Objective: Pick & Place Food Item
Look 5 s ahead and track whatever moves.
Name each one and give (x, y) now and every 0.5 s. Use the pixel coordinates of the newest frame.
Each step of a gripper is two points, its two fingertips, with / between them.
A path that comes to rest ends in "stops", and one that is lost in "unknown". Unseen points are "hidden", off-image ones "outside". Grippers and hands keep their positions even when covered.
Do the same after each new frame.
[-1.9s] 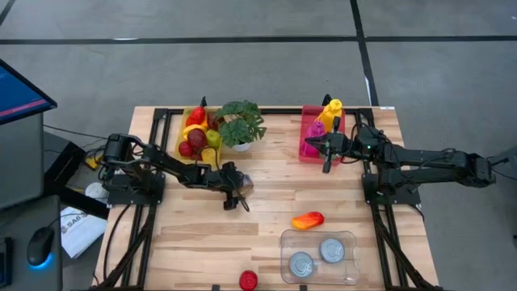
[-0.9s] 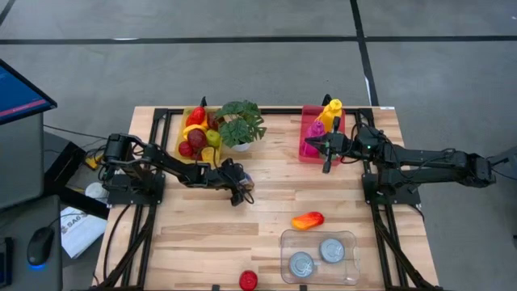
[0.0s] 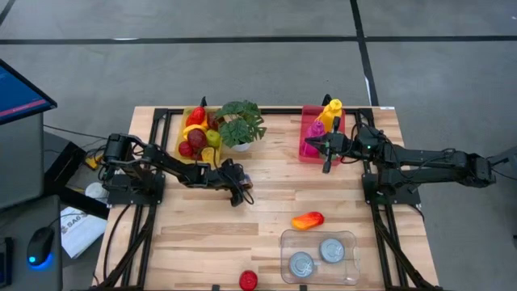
metal can with blue label: (243, 184) (244, 183) (248, 181) (253, 177) (255, 172) (260, 180) stops
robot's left gripper: (246, 179)/(249, 187) (246, 179)/(249, 187) (254, 180)/(257, 187) (258, 170)/(260, 176) (259, 163)/(262, 167) (269, 174)/(271, 177) stops
robot's right gripper: (304, 140)/(305, 139) (304, 140)/(305, 139) (304, 140)/(305, 139) (304, 140)/(305, 139) (305, 139)/(305, 138) (305, 138)/(305, 137) (305, 138)/(305, 138) (296, 165)/(296, 164) (286, 175)/(286, 175) (280, 180)/(281, 176) (274, 184)/(277, 172)

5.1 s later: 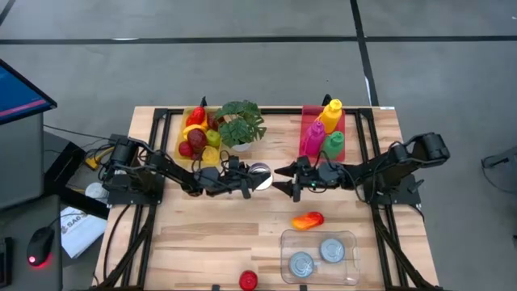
metal can with blue label: (259, 176) (259, 178) (259, 179) (259, 179) (260, 180) (263, 183) (263, 184) (263, 184) (264, 191) (273, 210) (286, 236)
robot's left gripper: (269, 171)/(270, 175) (269, 171)/(270, 175) (269, 171)/(270, 175) (269, 171)/(270, 175) (269, 171)/(270, 176) (269, 172)/(271, 177) (269, 172)/(271, 178) (269, 171)/(271, 178) (264, 161)/(265, 173) (250, 155)/(252, 168) (250, 155)/(252, 169)
robot's right gripper: (272, 183)/(275, 172) (269, 190)/(269, 178) (270, 193)/(268, 180) (266, 189)/(265, 178) (266, 188)/(265, 179) (265, 186)/(266, 178) (265, 185)/(266, 178) (265, 185)/(266, 179) (265, 185)/(266, 179) (272, 213)/(271, 208) (286, 243)/(284, 237)

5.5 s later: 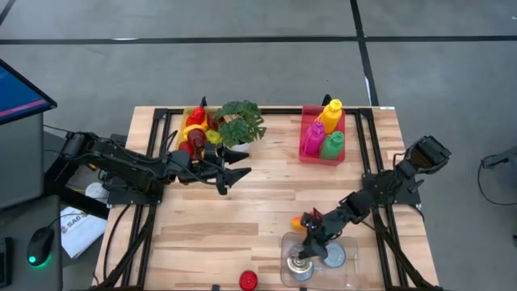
gray-blue can: (301, 268) (297, 267) (296, 259) stops
robot's right gripper: (299, 258)/(299, 251) (300, 260)/(300, 251) (303, 246)/(303, 235) (311, 234)/(310, 221) (307, 221)/(309, 205) (306, 217)/(308, 201) (308, 221)/(311, 204) (305, 226)/(308, 209) (302, 242)/(306, 225) (308, 263)/(312, 245) (303, 258)/(308, 241)

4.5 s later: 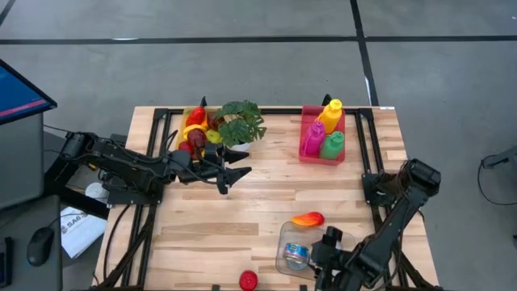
robot's right gripper: (308, 263)/(312, 245) (303, 258)/(308, 241) (300, 260)/(306, 243) (299, 259)/(307, 243) (297, 259)/(306, 244) (296, 257)/(305, 243) (295, 258)/(304, 245) (297, 256)/(303, 246) (293, 263)/(299, 253) (293, 259)/(301, 252) (299, 258)/(308, 251)

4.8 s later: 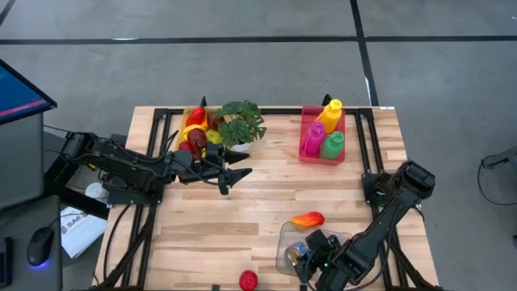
metal can with blue label: (298, 255) (301, 253) (304, 250) (308, 247) (298, 251) (294, 254) (295, 256) stops
robot's right gripper: (297, 257)/(305, 251) (299, 256)/(307, 248) (321, 242)/(327, 233) (311, 246)/(317, 240) (295, 254)/(301, 248) (293, 257)/(298, 252) (295, 262)/(303, 253) (301, 262)/(311, 252) (311, 254)/(324, 242) (314, 244)/(323, 232) (307, 231)/(312, 220)

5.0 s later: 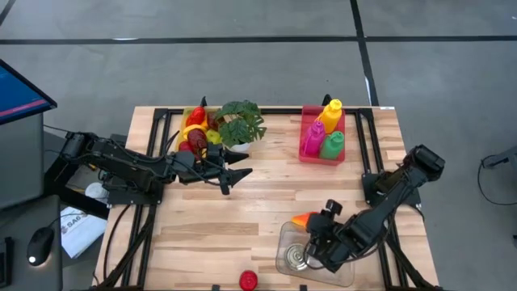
red-orange mango: (308, 219) (308, 219) (308, 219) (308, 219) (308, 219) (308, 219) (308, 219) (308, 219) (307, 218) (305, 216) (301, 210)
robot's left gripper: (249, 156)/(253, 169) (249, 156)/(253, 169) (249, 156)/(253, 169) (249, 154)/(253, 170) (249, 149)/(253, 166) (248, 146)/(253, 162) (247, 139)/(253, 154) stops
robot's right gripper: (307, 231)/(312, 220) (302, 218)/(305, 211) (302, 212)/(303, 207) (308, 190)/(308, 190) (322, 188)/(322, 188) (321, 181)/(322, 180) (312, 207)/(312, 207) (315, 220)/(315, 220) (316, 221)/(316, 221) (317, 222)/(317, 222) (309, 214)/(309, 214)

